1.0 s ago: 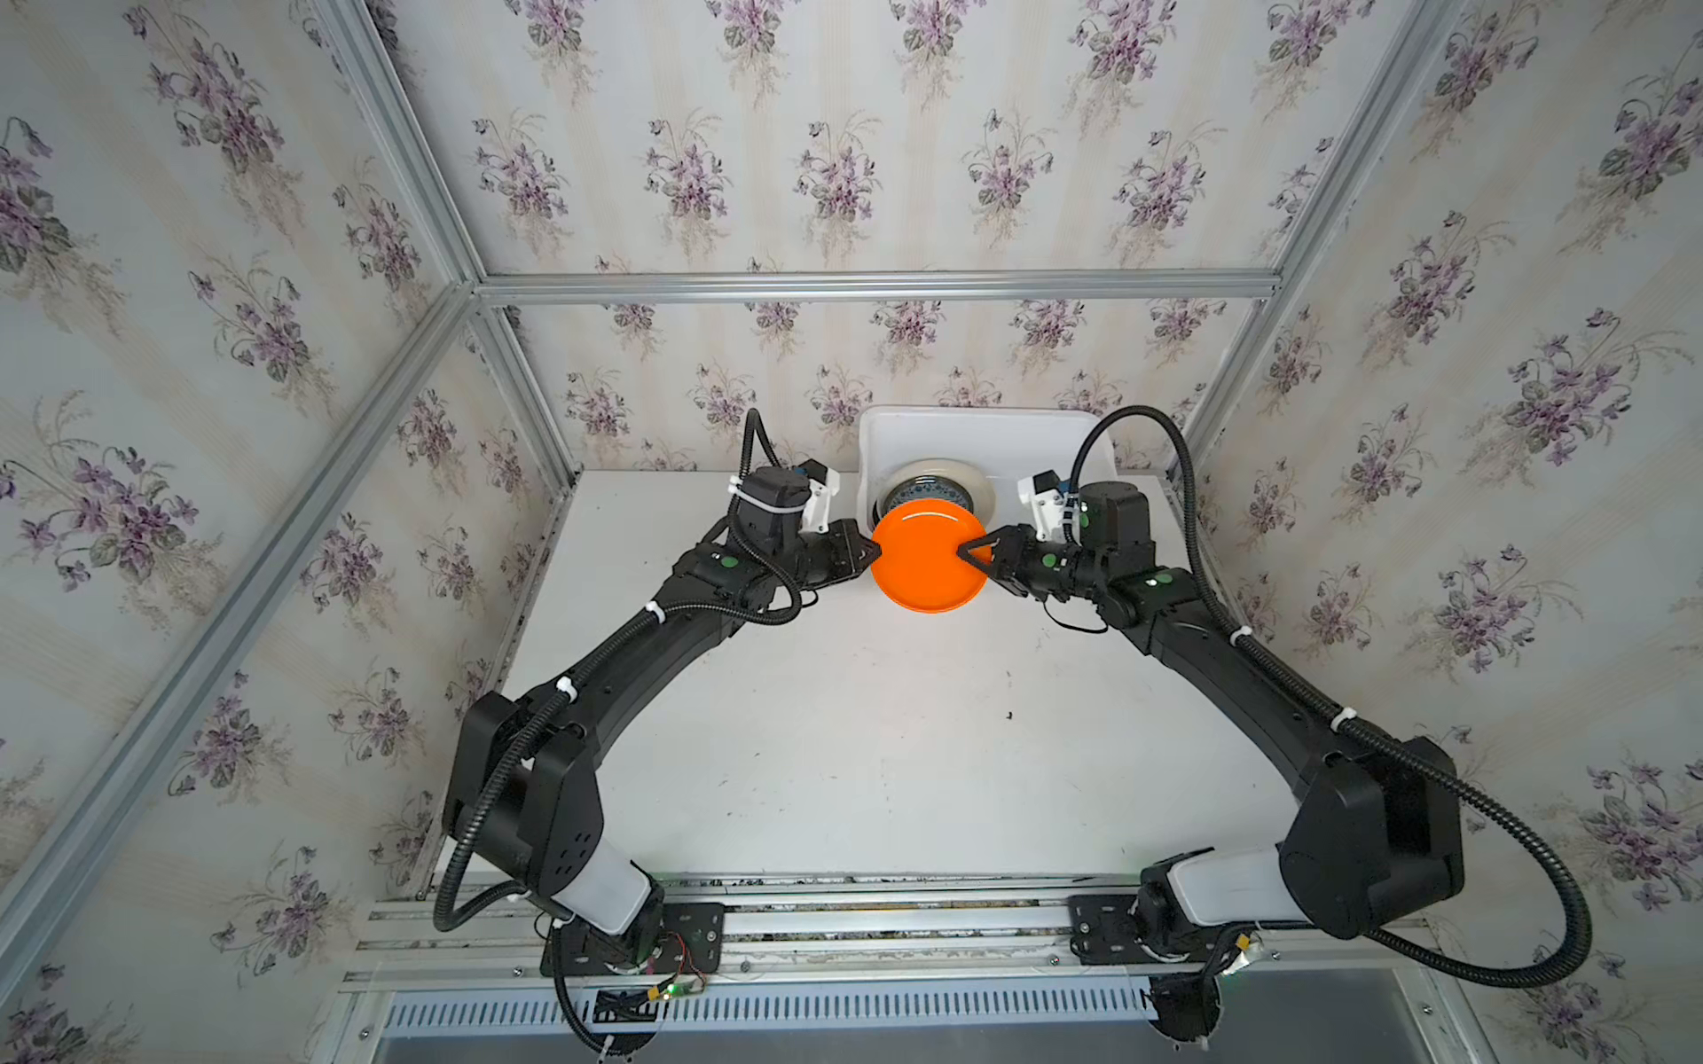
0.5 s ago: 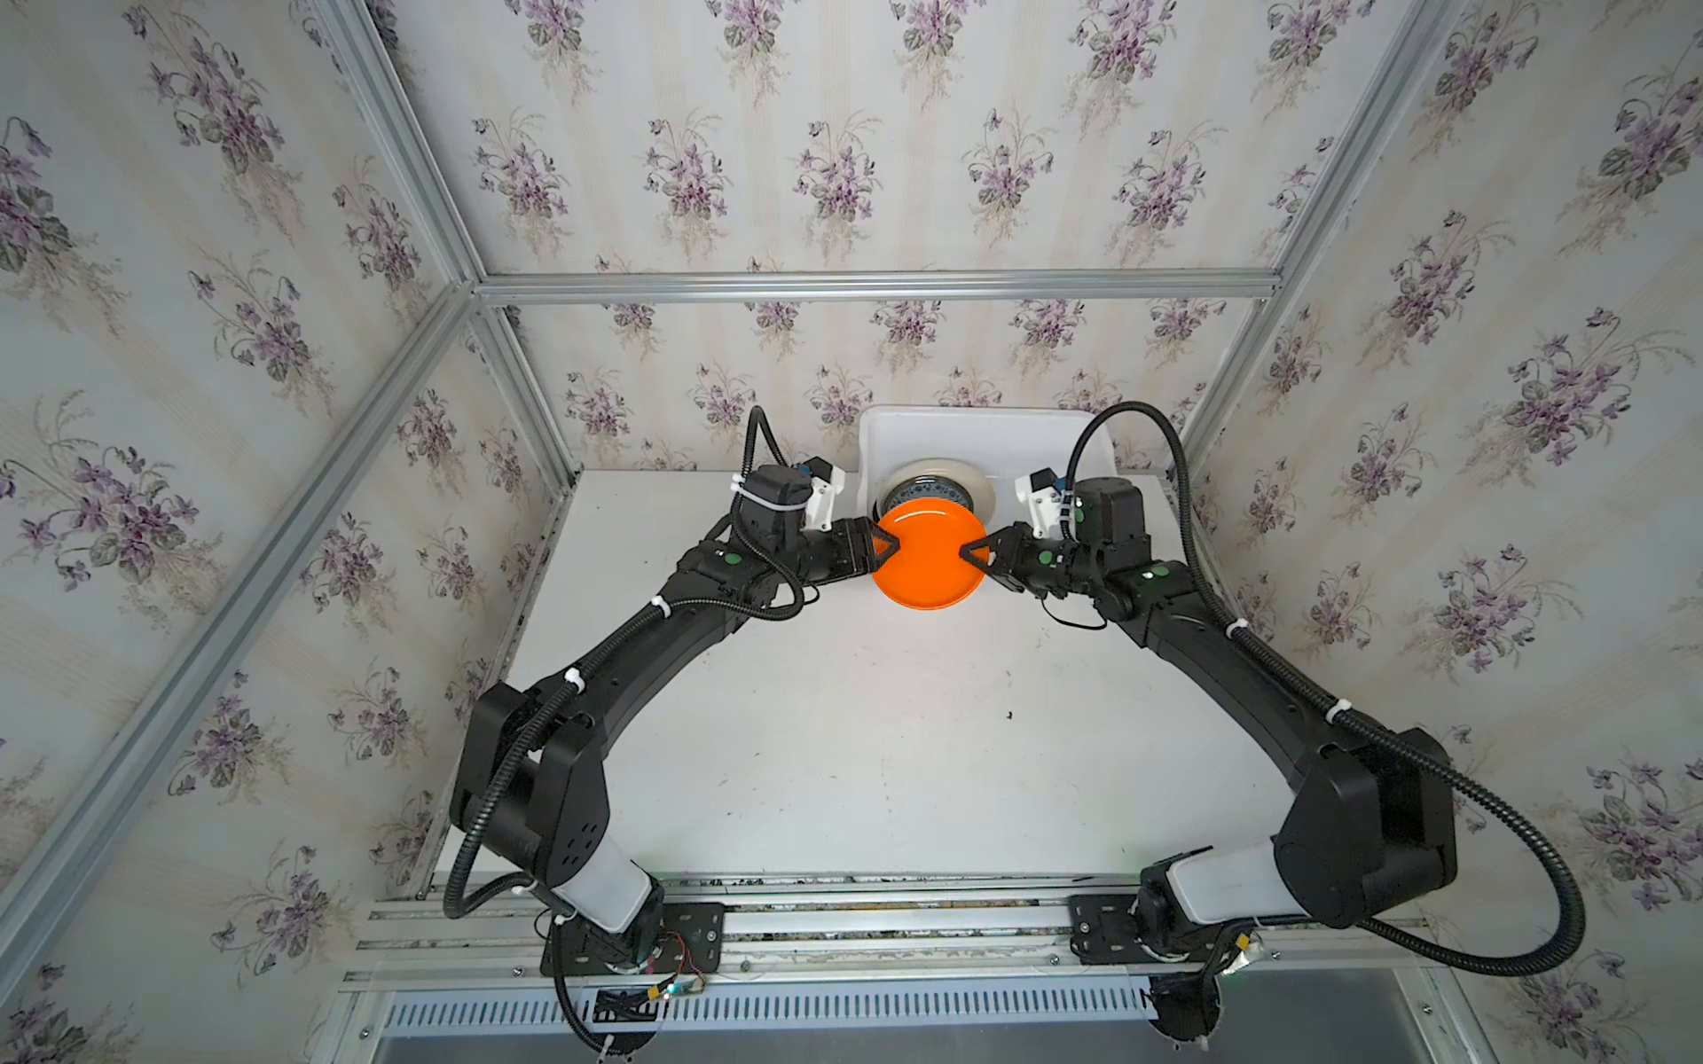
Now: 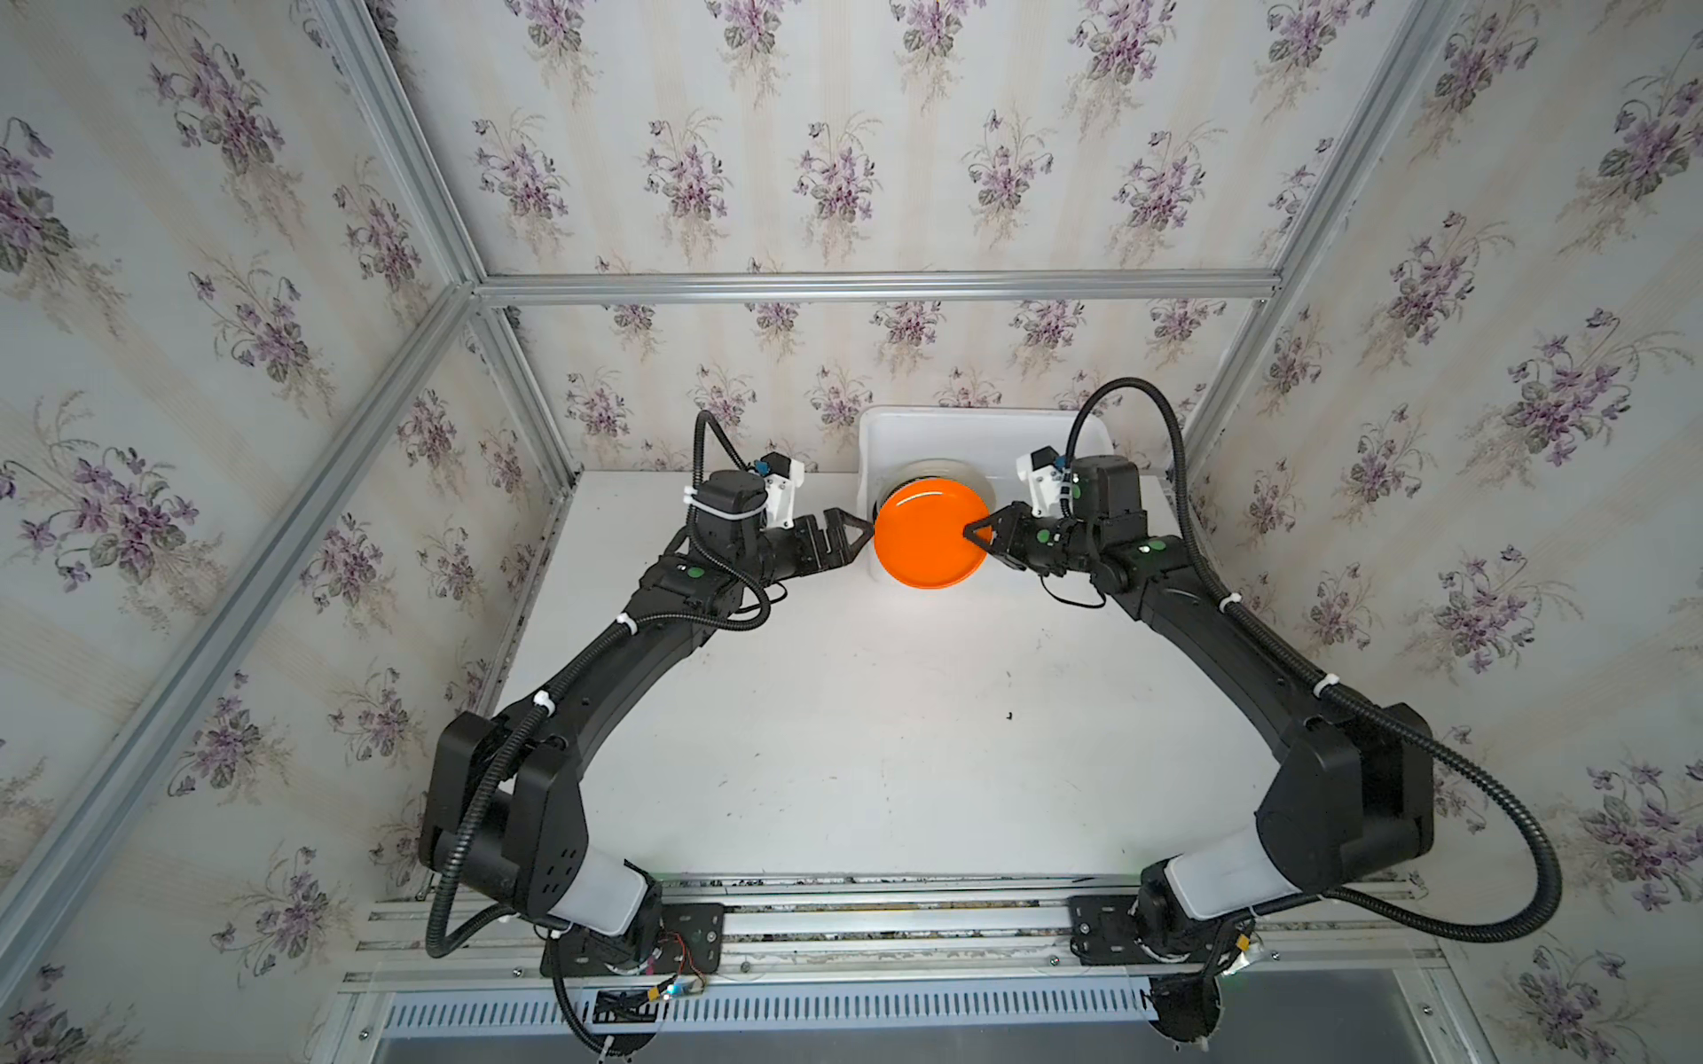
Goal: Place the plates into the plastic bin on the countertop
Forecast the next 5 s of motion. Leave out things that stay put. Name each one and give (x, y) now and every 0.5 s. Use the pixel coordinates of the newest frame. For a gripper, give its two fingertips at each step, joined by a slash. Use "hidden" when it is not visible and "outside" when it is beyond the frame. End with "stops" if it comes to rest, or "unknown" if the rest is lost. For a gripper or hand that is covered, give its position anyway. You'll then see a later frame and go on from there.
orange plate: (931, 532) (939, 490) (938, 480) (931, 491) (923, 501) stops
left gripper: (873, 527)/(870, 535) (850, 540)/(849, 548) (830, 546)/(830, 554) (811, 547)/(811, 556) (792, 548)/(792, 558) (741, 560)/(744, 571) (700, 586)/(706, 591) (691, 587)/(697, 590) (689, 587)/(694, 592) (691, 606)/(696, 609) (708, 614)/(713, 620)
right gripper: (963, 529)/(966, 537) (969, 488)/(972, 496) (971, 467)/(972, 481) (971, 461)/(970, 484) (971, 455)/(967, 488) (1004, 478)/(998, 515) (1047, 528)/(1039, 565) (1078, 578)/(1069, 614) (1100, 593)/(1087, 628) (1090, 605)/(1080, 642) (1078, 622)/(1070, 657)

